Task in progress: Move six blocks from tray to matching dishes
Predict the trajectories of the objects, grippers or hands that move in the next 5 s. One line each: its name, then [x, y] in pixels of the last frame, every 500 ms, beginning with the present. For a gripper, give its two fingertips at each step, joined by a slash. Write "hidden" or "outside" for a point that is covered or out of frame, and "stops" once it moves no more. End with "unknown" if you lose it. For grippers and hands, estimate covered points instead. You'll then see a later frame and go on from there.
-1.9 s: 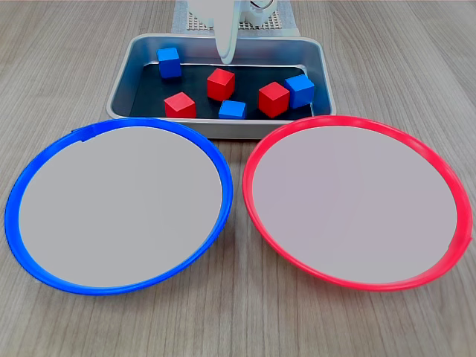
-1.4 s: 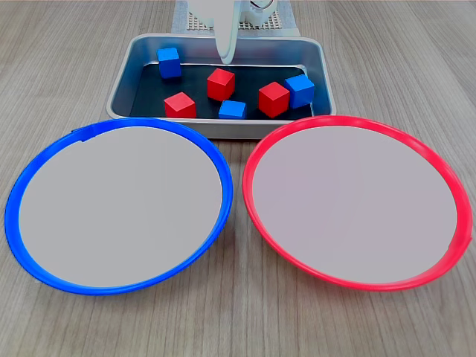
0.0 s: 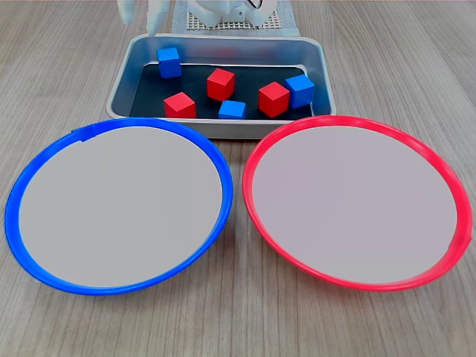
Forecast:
blue block: [169, 62] [171, 58] [173, 53] [166, 55] [133, 175] [122, 237] [121, 231] stops
red block: [180, 109] [180, 109] [180, 109] [180, 109] [180, 109] [180, 109] [208, 88] [255, 54] [344, 210] [350, 215] [350, 215]
white robot gripper: [152, 35]/[128, 22] [165, 42]/[140, 30] [179, 50]/[152, 37] [177, 63]/[155, 49] [150, 116]/[138, 99] [177, 109]/[156, 91] [222, 79]/[199, 59] [265, 67]/[247, 46] [382, 155]/[321, 129] [231, 41]/[229, 31] [213, 81]/[222, 56]

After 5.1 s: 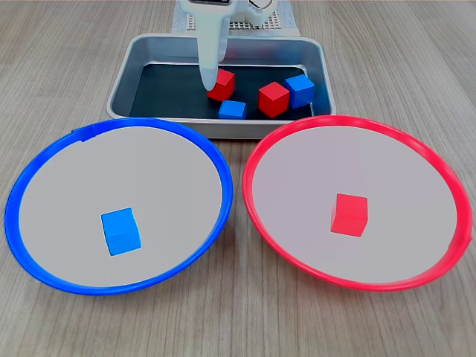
red block: [350, 215] [350, 215] [350, 215] [350, 215] [350, 215] [350, 215] [350, 215] [348, 223] [347, 223] [346, 224] [344, 227]
red block: [221, 85] [234, 83] [240, 83] [237, 82] [235, 81] [272, 96] [334, 121] [376, 200] [372, 203] [373, 206] [376, 212]
red block: [274, 100] [274, 100] [274, 100] [274, 100] [274, 100] [274, 100] [274, 100] [274, 100] [273, 99] [280, 113] [300, 148]
white robot gripper: [209, 89]/[220, 61] [213, 86]/[222, 68] [244, 42]/[242, 30] [250, 71]/[231, 50] [249, 87]/[223, 64] [284, 106]/[260, 84] [347, 135]/[326, 110] [331, 116]/[288, 93] [266, 85]/[239, 64] [288, 104]/[257, 83] [299, 109]/[275, 92]

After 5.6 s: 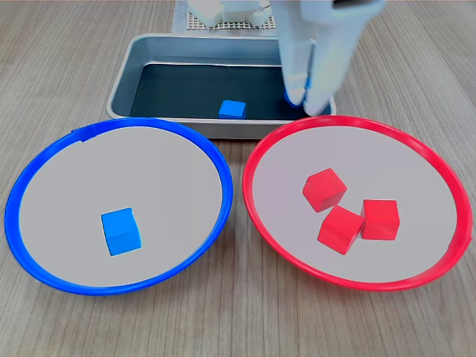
blue block: [121, 231] [121, 231] [121, 231] [121, 231] [121, 231] [117, 232] [116, 232] [116, 232] [116, 232] [119, 238] [121, 244]
blue block: [232, 115] [232, 115] [232, 115] [224, 112] [183, 92] [161, 200] [158, 223] stops
blue block: [299, 91] [299, 91] [299, 91] [299, 91] [299, 91] [299, 91] [299, 91] [299, 91] [278, 72] [186, 133] [111, 207]
white robot gripper: [312, 115]/[296, 103] [204, 71]/[198, 61] [240, 100]/[202, 88] [238, 118]/[207, 111] [182, 106]/[172, 89] [163, 143]/[154, 119] [246, 95]/[232, 70] [297, 101]/[278, 73] [277, 92]/[266, 68] [168, 116]/[180, 94] [124, 105]/[143, 94]

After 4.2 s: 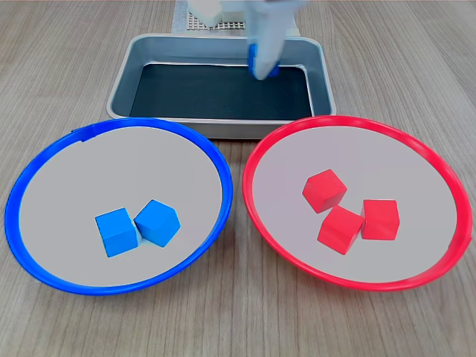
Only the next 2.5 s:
blue block: [116, 232] [120, 242] stops
blue block: [263, 60] [135, 181] [113, 208] stops
white robot gripper: [260, 79]/[255, 58] [106, 140]/[129, 118] [173, 58]/[182, 59] [218, 34]/[221, 44] [219, 54]/[222, 60] [221, 58]/[224, 62]

